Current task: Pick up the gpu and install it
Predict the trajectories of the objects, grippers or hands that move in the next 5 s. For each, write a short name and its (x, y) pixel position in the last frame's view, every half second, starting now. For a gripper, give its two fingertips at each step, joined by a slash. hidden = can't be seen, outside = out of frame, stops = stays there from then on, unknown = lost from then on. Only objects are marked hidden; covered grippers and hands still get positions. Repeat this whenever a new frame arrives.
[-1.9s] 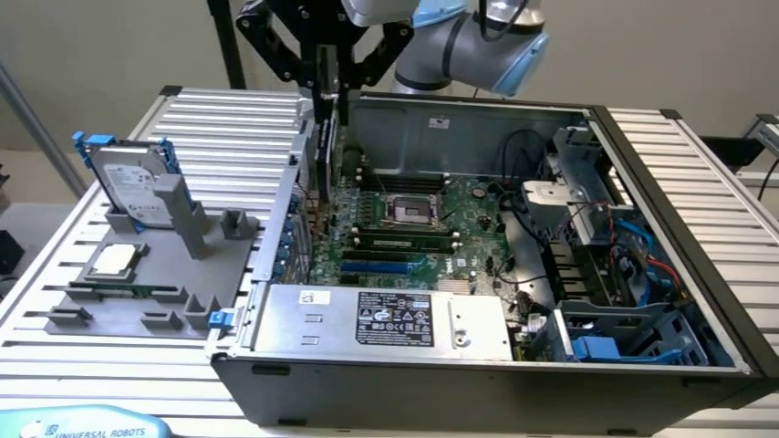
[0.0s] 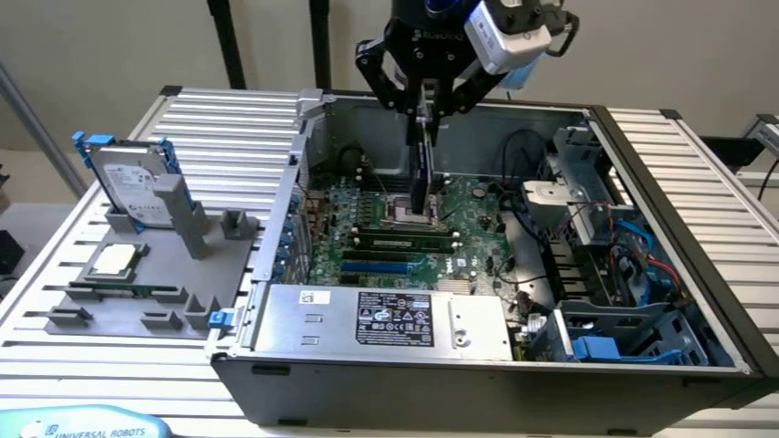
black graphics card: (420, 165) (429, 170) (439, 174) (448, 179) (448, 179) (448, 179) (447, 181) (446, 182) (445, 184) (444, 186) (442, 189)
gripper: (429, 142)/(413, 141) (448, 148)/(432, 148) (456, 156)/(440, 155) (457, 158)/(441, 158) (457, 158)/(441, 158) (457, 158)/(441, 158) (457, 158)/(441, 158) (455, 161)/(440, 162) (453, 165)/(439, 167) (451, 169)/(437, 171) (449, 173)/(436, 176)

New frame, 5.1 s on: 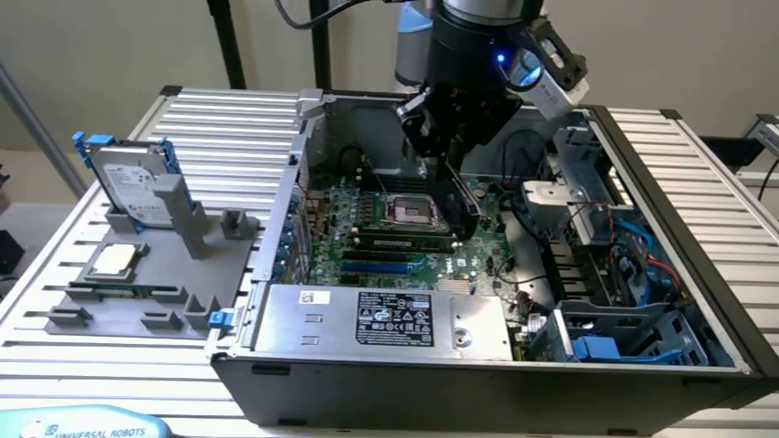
black graphics card: (442, 190) (441, 192) (440, 194) (439, 196) (437, 199) (435, 202) (433, 205) (431, 208) (429, 211) (427, 214) (426, 217)
gripper: (449, 174)/(436, 177) (447, 178)/(435, 182) (445, 182)/(434, 187) (443, 185)/(433, 191) (442, 189)/(432, 196) (440, 193)/(431, 201) (438, 197)/(431, 205) (436, 201)/(430, 210) (435, 205)/(430, 214) (433, 209)/(429, 218) (432, 212)/(429, 222)

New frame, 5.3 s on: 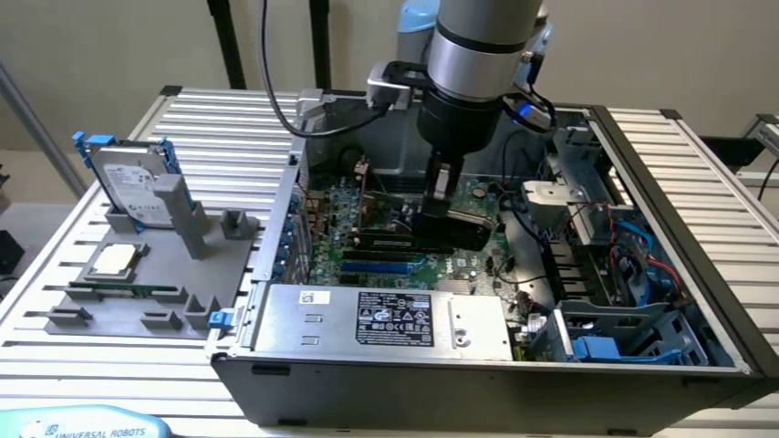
black graphics card: (425, 219) (424, 221) (422, 222) (413, 225) (400, 229) (390, 232) (380, 236) (374, 239) stops
gripper: (431, 214)/(429, 224) (430, 216)/(430, 226) (428, 216)/(429, 226) (420, 218)/(420, 228) (407, 221)/(407, 231) (393, 225)/(393, 236) (386, 229)/(386, 240) (382, 232)/(381, 242) stops

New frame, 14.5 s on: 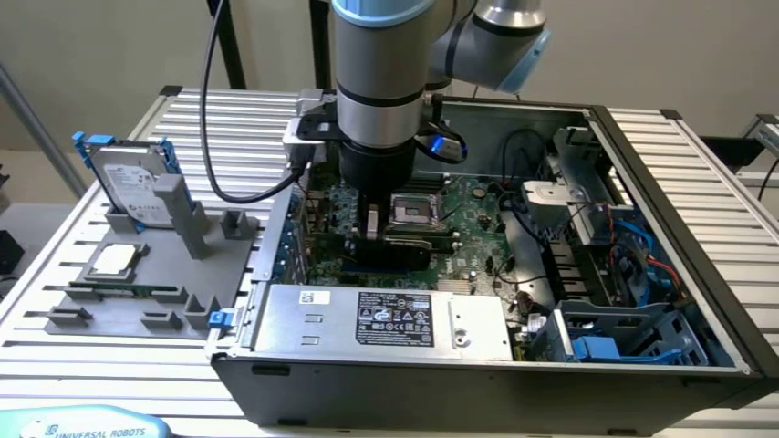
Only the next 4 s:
gripper: (373, 245)/(373, 255) (373, 245)/(373, 256) (373, 246)/(372, 257) (373, 247)/(372, 257) (371, 247)/(371, 258) (371, 247)/(370, 258) (371, 246)/(370, 259) (371, 239)/(370, 255) (372, 227)/(371, 243)

